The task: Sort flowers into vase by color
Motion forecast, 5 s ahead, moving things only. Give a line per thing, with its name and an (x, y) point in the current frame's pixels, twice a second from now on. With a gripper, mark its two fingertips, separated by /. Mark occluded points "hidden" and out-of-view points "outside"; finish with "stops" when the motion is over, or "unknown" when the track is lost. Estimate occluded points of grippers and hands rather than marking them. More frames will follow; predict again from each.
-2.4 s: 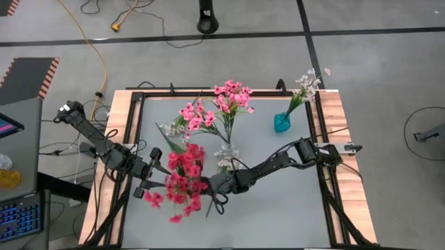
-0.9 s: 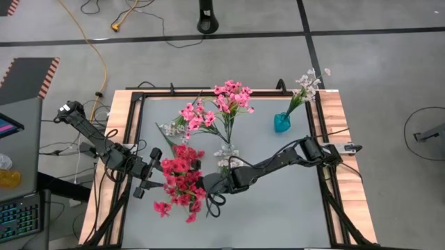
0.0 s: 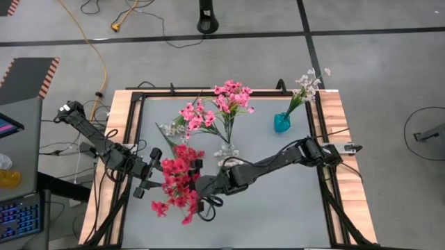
red flower bunch: (178, 186) (178, 186) (176, 179) (176, 176) (176, 175) (176, 179) (177, 183) (177, 185) stops
robot's right gripper: (179, 192)/(179, 181) (179, 191)/(179, 180) (179, 186)/(179, 183) (180, 183)/(180, 181) (181, 182)/(181, 180) (180, 189)/(180, 185) (183, 189)/(183, 181) (190, 185)/(190, 176) (207, 174)/(207, 165) (227, 171)/(232, 165) (226, 178)/(232, 174)

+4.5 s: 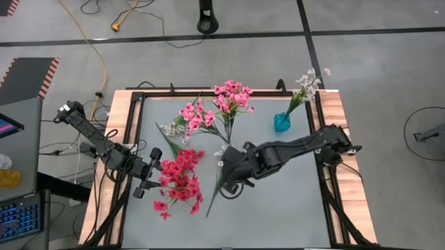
white flower bunch: (222, 174) (222, 174) (222, 174) (222, 174) (222, 174) (222, 174) (222, 174) (223, 175) (229, 172) (254, 140) (284, 112)
robot's right gripper: (227, 171)/(231, 164) (226, 177)/(232, 174) (221, 179)/(227, 177) (216, 181)/(222, 181) (218, 184)/(225, 184) (218, 182)/(225, 182) (216, 184)/(222, 184) (219, 183)/(221, 184) (228, 181)/(229, 181) (252, 155)/(253, 154) (279, 122)/(280, 121)

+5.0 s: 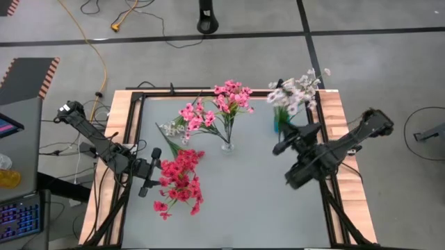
white flower bunch: (286, 110) (287, 110) (288, 106) (289, 101) (290, 96) (290, 96) (291, 97) (291, 98) (291, 98) (290, 100) (289, 102)
robot's left gripper: (174, 174)/(171, 183) (175, 167)/(173, 177) (175, 167)/(173, 176) (175, 166)/(173, 176) (174, 165)/(173, 174) (174, 163)/(173, 173) (174, 162)/(174, 172) (174, 162)/(174, 172) (175, 162)/(174, 172) (175, 162)/(174, 172) (173, 153)/(175, 163)
robot's right gripper: (281, 120)/(281, 119) (287, 110)/(288, 110) (260, 123)/(261, 123) (267, 107)/(268, 107) (281, 99)/(282, 98) (286, 101)/(287, 100) (286, 102)/(287, 101) (285, 104)/(286, 102) (284, 104)/(288, 101) (280, 111)/(288, 104) (283, 119)/(291, 112)

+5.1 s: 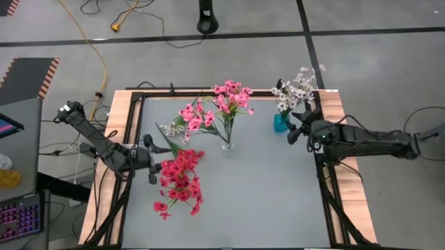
robot's left gripper: (173, 151)/(174, 160) (162, 134)/(165, 141) (149, 115)/(152, 121) (154, 120)/(157, 125) (170, 125)/(174, 130) (172, 116)/(176, 120) (178, 112)/(183, 115) (186, 105)/(191, 109) (189, 105)/(194, 108) (188, 108)/(190, 109) (198, 109)/(198, 110)
robot's right gripper: (284, 120)/(292, 113) (279, 130)/(286, 122) (273, 138)/(279, 129) (269, 141)/(275, 132) (268, 142)/(274, 132) (268, 142)/(274, 132) (268, 142)/(274, 132) (268, 141)/(274, 132) (268, 141)/(274, 132) (268, 141)/(274, 132) (263, 141)/(269, 132)

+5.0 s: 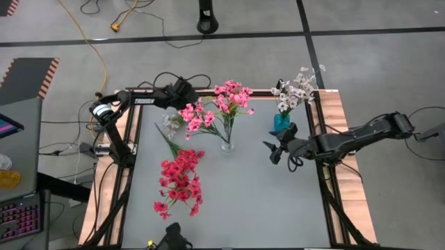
white flower bunch: (182, 117) (199, 112) (213, 112) (218, 115) (218, 115) (218, 115) (218, 115) (218, 115) (218, 115) (220, 114) (225, 111)
robot's left gripper: (198, 109)/(198, 110) (215, 111)/(215, 112) (220, 118)/(220, 118) (224, 119)/(224, 120) (224, 120)/(224, 120) (224, 120)/(224, 120) (224, 120)/(224, 120) (224, 120)/(224, 120) (224, 119)/(224, 120) (224, 114)/(224, 117) (223, 112)/(223, 117)
robot's right gripper: (263, 141)/(269, 132) (256, 137)/(263, 129) (249, 133)/(257, 126) (243, 129)/(249, 123) (239, 127)/(245, 121) (238, 124)/(242, 120) (238, 127)/(241, 124) (238, 126)/(240, 124) (239, 126)/(239, 125) (239, 124)/(240, 124) (247, 124)/(247, 123)

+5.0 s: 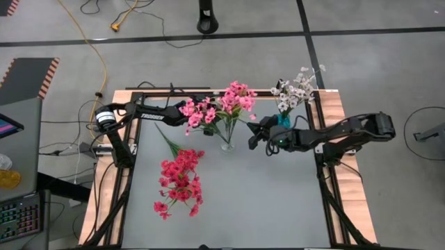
white flower bunch: (225, 111) (227, 112) (229, 115) (236, 127) (248, 148) (255, 158) stops
robot's left gripper: (223, 112)/(223, 117) (217, 110)/(217, 115) (210, 102)/(211, 106) (195, 100)/(196, 105) stops
robot's right gripper: (247, 124)/(247, 123) (253, 125)/(254, 125) (253, 127)/(254, 127) (261, 138)/(262, 137) (273, 168)/(273, 168) (283, 185)/(284, 183) (280, 185)/(284, 180) (264, 174)/(268, 168) (257, 166)/(261, 159) stops

